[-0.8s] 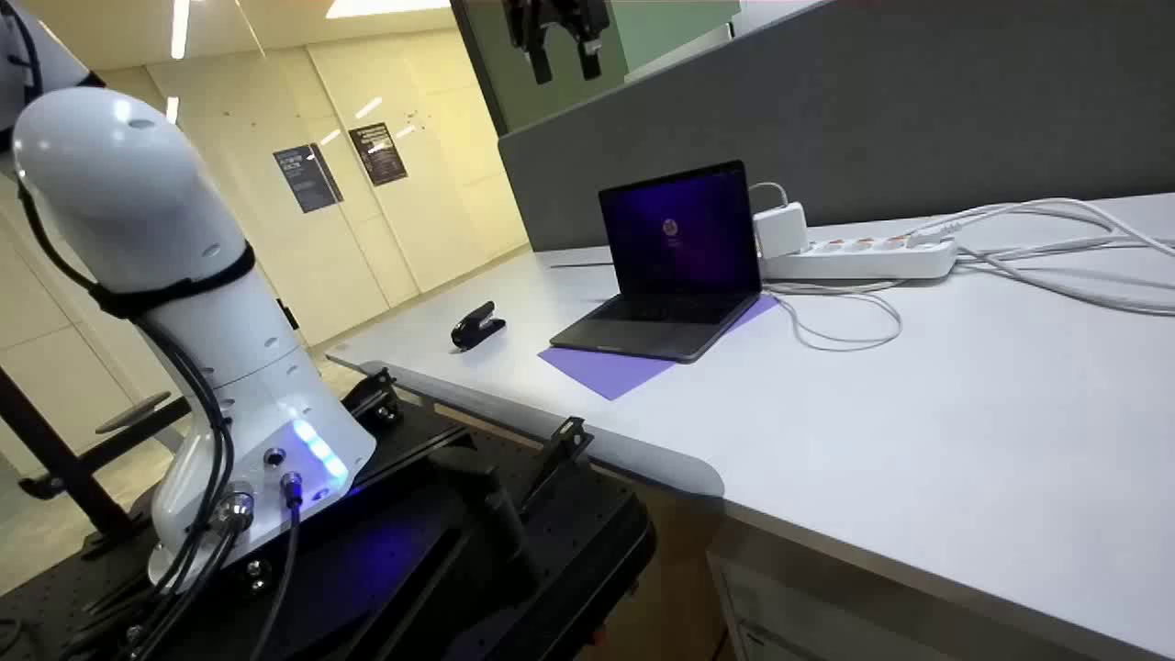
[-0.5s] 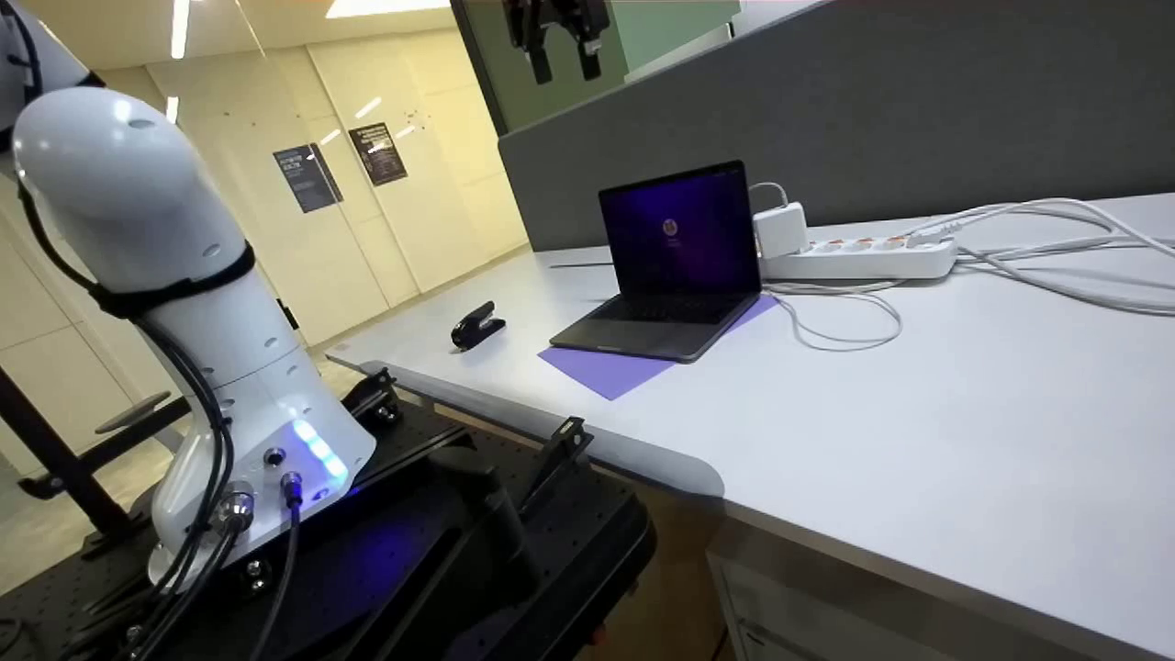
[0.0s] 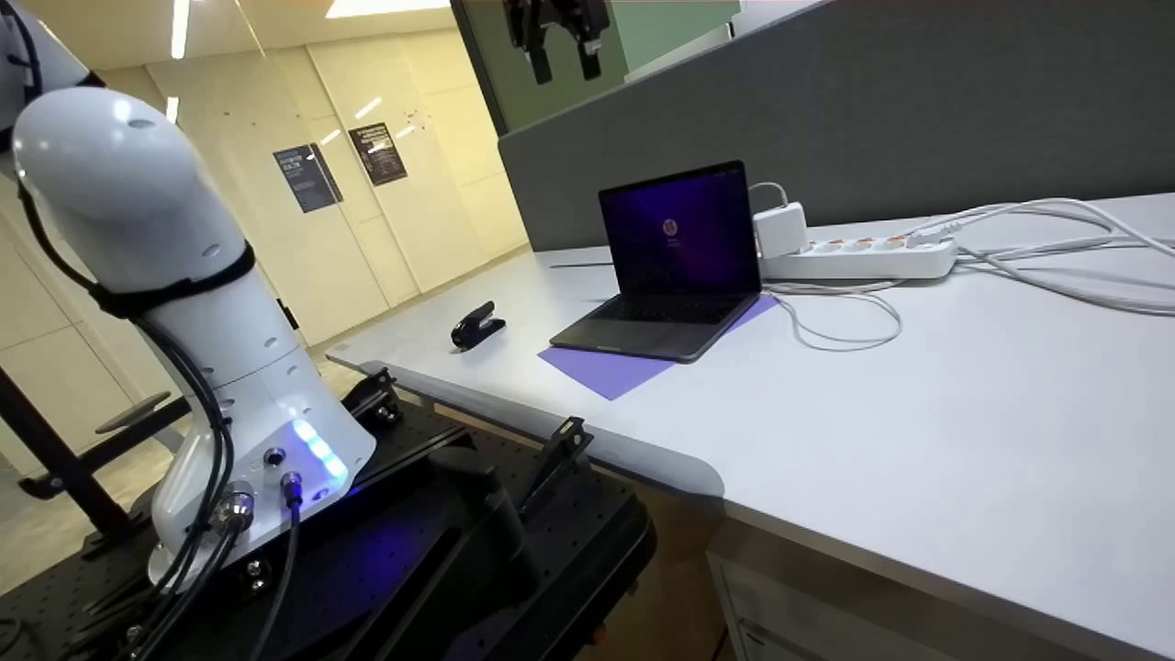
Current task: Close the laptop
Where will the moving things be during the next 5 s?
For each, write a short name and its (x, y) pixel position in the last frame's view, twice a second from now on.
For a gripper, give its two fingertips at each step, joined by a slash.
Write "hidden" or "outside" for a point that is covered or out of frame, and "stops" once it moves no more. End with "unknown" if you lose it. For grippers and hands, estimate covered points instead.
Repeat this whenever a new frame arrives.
gripper: (592, 79)/(548, 83) (644, 49)/(598, 64) (682, 73)/(634, 91) (696, 101)/(649, 119) (696, 102)/(649, 118) (703, 117)/(656, 130) (715, 141)/(668, 151) (712, 170)/(667, 177) (704, 183)/(660, 188) (694, 188)/(651, 193) (659, 190)/(620, 195)

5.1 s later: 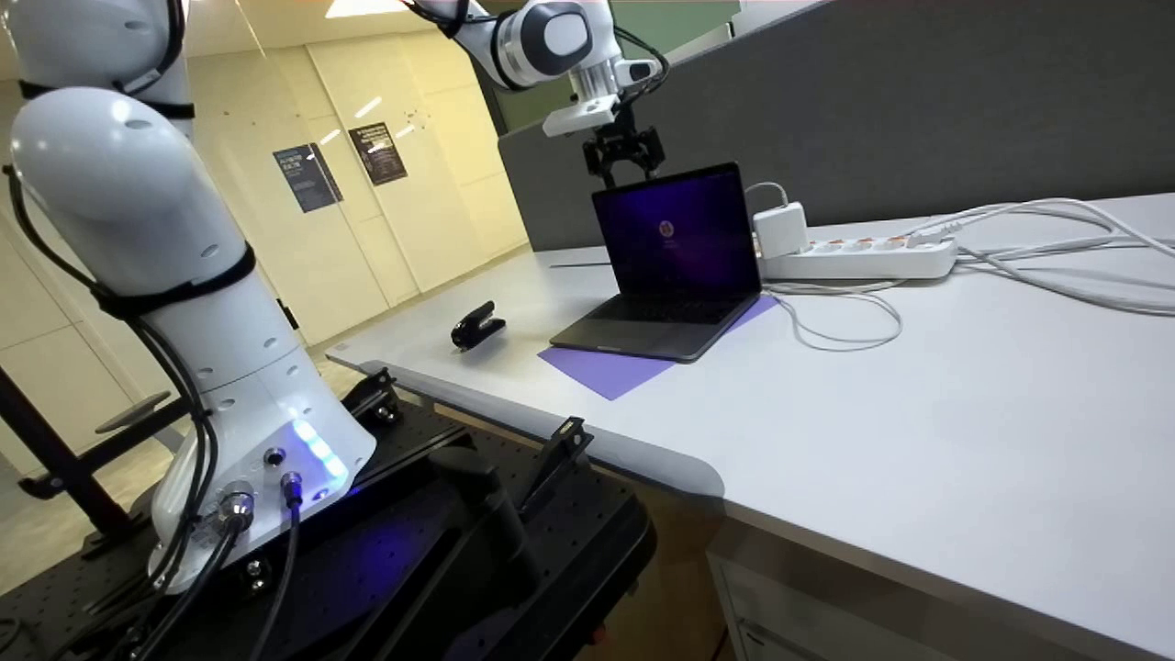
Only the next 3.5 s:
dark gray laptop: (666, 268) (661, 273) (659, 285) (657, 296) (656, 307) (656, 313) (657, 319) (657, 323)
gripper: (653, 189)/(615, 193) (644, 186)/(609, 189) (653, 210)/(615, 212) (650, 233)/(608, 235) (635, 268)/(594, 269) (638, 308)/(596, 307) (644, 329)/(603, 326) (639, 298)/(598, 299)

